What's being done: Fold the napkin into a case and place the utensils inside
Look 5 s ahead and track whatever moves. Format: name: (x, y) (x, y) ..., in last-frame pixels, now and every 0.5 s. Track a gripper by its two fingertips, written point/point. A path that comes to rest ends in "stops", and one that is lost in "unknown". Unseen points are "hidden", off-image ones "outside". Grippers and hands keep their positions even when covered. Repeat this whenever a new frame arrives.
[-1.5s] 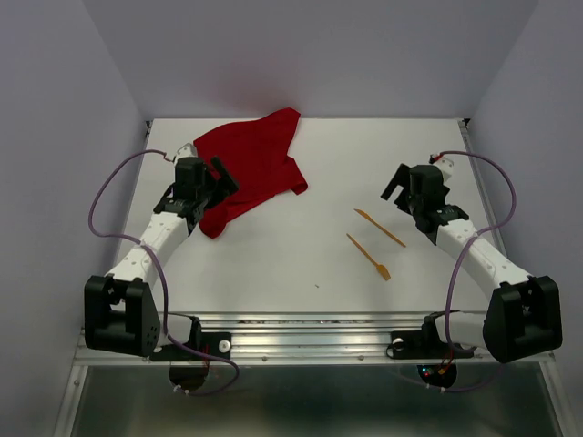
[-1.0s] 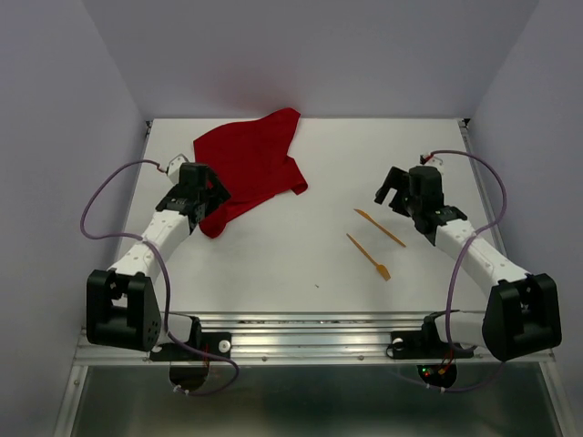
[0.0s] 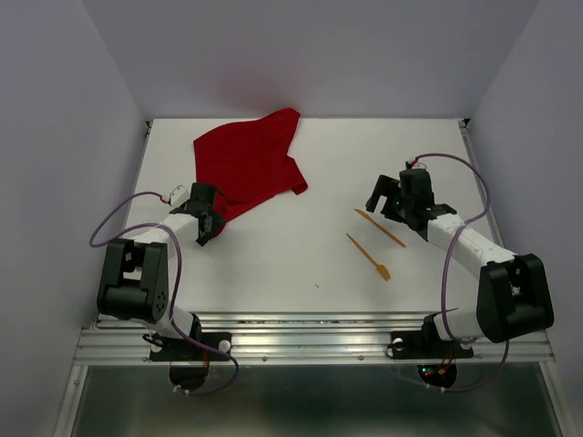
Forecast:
red cloth napkin: (248, 168) (247, 167) (246, 166) (246, 166) (246, 165) (245, 164) (243, 164) (243, 164) (255, 163) (279, 162) (281, 169)
orange plastic fork: (371, 259) (369, 260) (368, 261) (374, 247) (396, 227) (399, 224) (399, 224) (399, 224) hidden (399, 224) (399, 224)
orange plastic knife: (379, 227) (379, 227) (379, 227) (382, 226) (398, 222) (425, 224) stops
robot's left gripper: (207, 236)/(216, 226) (212, 229)/(212, 229) (212, 220)/(212, 220) (212, 219)/(212, 219) (212, 216)/(212, 216) (206, 203)/(206, 203) (206, 203)/(206, 203) (207, 203)/(207, 203) (204, 201)/(204, 201) (205, 152)/(205, 152) (180, 111)/(180, 111)
robot's right gripper: (369, 203)/(394, 212) (351, 235)/(372, 237) (366, 247)/(368, 248) (374, 232)/(375, 233) (401, 213)/(402, 213) (388, 204)/(412, 211) (302, 204)/(323, 201) (292, 191)/(303, 191) (310, 182)/(310, 182) (360, 117)/(360, 117) (387, 108)/(387, 108)

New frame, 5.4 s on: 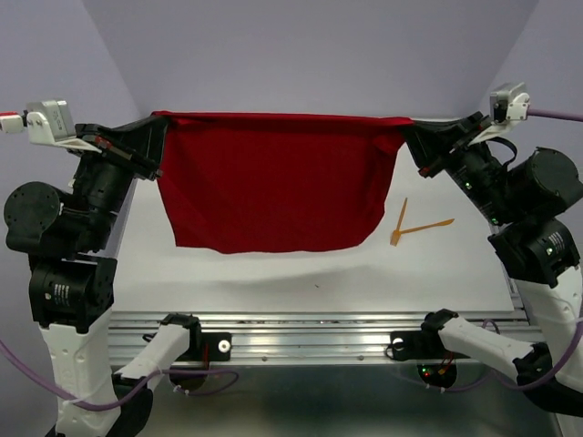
red cloth napkin: (278, 180) (275, 223) (268, 228) (265, 226) (261, 223) (261, 223) (274, 219) (286, 214) (294, 201) (294, 202) (294, 215)
robot's left gripper: (165, 109)/(165, 109) (204, 163)/(204, 163) (211, 181)/(211, 181) (212, 182)/(212, 182) (212, 184)/(212, 184) (214, 183)/(214, 183) (215, 183)/(215, 183) (223, 178)/(223, 178) (240, 149)/(240, 149) (234, 156)/(234, 156) (226, 190)/(226, 190)
robot's right gripper: (404, 115)/(404, 115) (347, 145)/(349, 144) (337, 169)/(350, 167) (325, 163)/(339, 161) (319, 159)/(333, 155) (317, 152)/(327, 148) (329, 154)/(329, 154) (357, 133)/(357, 133) (364, 124)/(364, 124) (358, 130)/(358, 130) (369, 168)/(369, 168)

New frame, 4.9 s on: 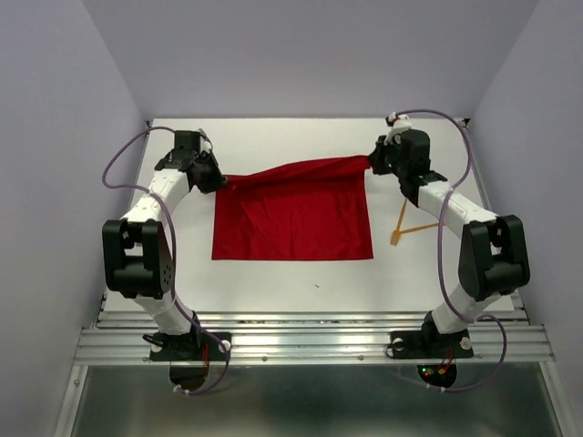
red cloth napkin: (294, 213) (295, 222) (295, 224) (294, 226) (294, 226) (294, 224) stops
robot's left gripper: (227, 185)/(227, 185) (226, 203)/(226, 203) (226, 213)/(226, 213) (220, 228)/(228, 222) (214, 206)/(225, 199) (231, 227)/(234, 226) (217, 226)/(230, 219) (211, 241)/(222, 234) (216, 246)/(223, 241) (220, 242)/(220, 242) (220, 232)/(220, 232)
robot's right gripper: (368, 156)/(368, 156) (372, 199)/(372, 199) (372, 218)/(372, 218) (366, 236)/(377, 236) (358, 228)/(365, 228) (356, 228)/(356, 228) (355, 209)/(358, 209) (352, 207)/(357, 208) (352, 211)/(358, 212) (354, 219)/(363, 220) (364, 226)/(373, 228)

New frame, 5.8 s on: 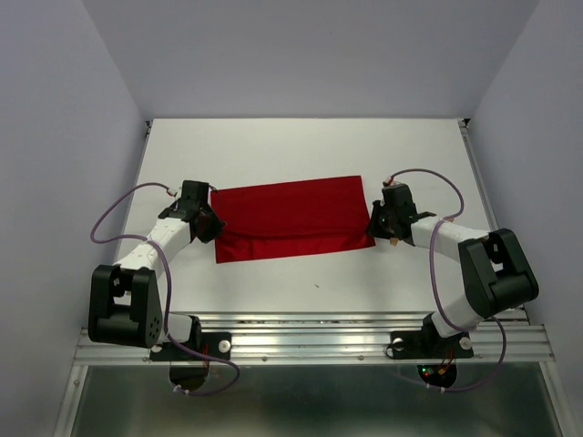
robot's left gripper: (221, 232)/(221, 232) (221, 232)/(221, 232) (217, 214)/(217, 214) (211, 211)/(211, 211) (223, 246)/(223, 246) (222, 246)/(222, 246) (219, 235)/(219, 235) (219, 243)/(221, 241) (215, 218)/(224, 212) (234, 234)/(237, 232) (231, 237)/(234, 234)
robot's right gripper: (368, 230)/(369, 231) (369, 228)/(369, 228) (373, 203)/(373, 203) (377, 194)/(377, 194) (377, 231)/(378, 231) (378, 232)/(378, 232) (381, 226)/(381, 226) (376, 241)/(382, 242) (380, 232)/(383, 232) (371, 238)/(371, 238) (368, 221)/(373, 222)

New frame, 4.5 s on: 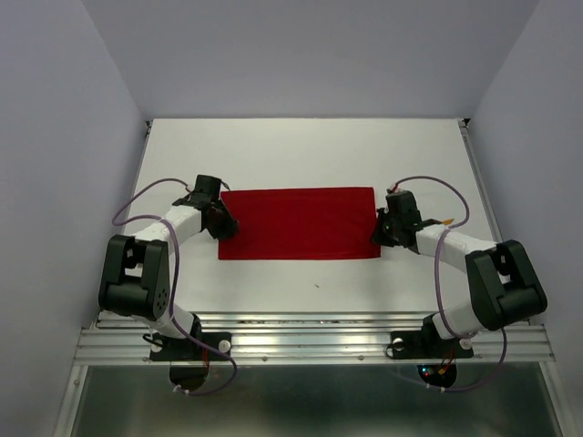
robot's right gripper: (371, 238)/(371, 238) (368, 221)/(373, 222) (372, 232)/(379, 234) (373, 236)/(378, 237) (376, 237)/(376, 237) (373, 236)/(383, 238) (377, 238)/(377, 238) (378, 228)/(378, 228) (374, 252)/(380, 254) (371, 242)/(373, 243) (368, 233)/(370, 234)

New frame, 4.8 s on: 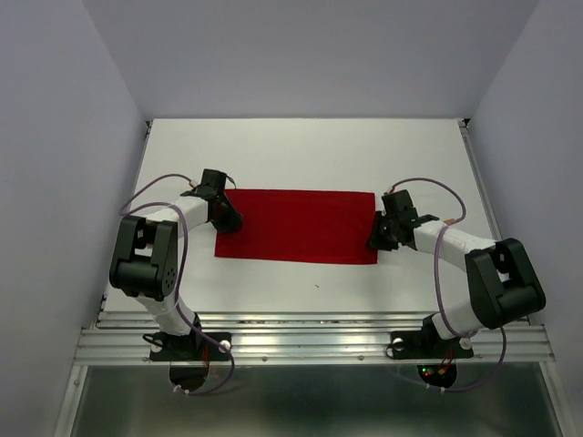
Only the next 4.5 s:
robot's left gripper: (236, 228)/(240, 226) (230, 235)/(234, 233) (236, 205)/(240, 203) (235, 204)/(239, 201) (221, 203)/(224, 200) (221, 202)/(225, 199) (226, 202)/(230, 200) (228, 204)/(232, 201) (228, 205)/(232, 202) (211, 218)/(229, 207)
robot's right gripper: (367, 244)/(370, 245) (365, 213)/(368, 213) (341, 177)/(345, 178) (341, 175)/(344, 175) (350, 174)/(352, 174) (303, 170)/(303, 170) (274, 190)/(274, 190) (305, 182)/(305, 182) (334, 172)/(334, 172) (366, 186)/(377, 188)

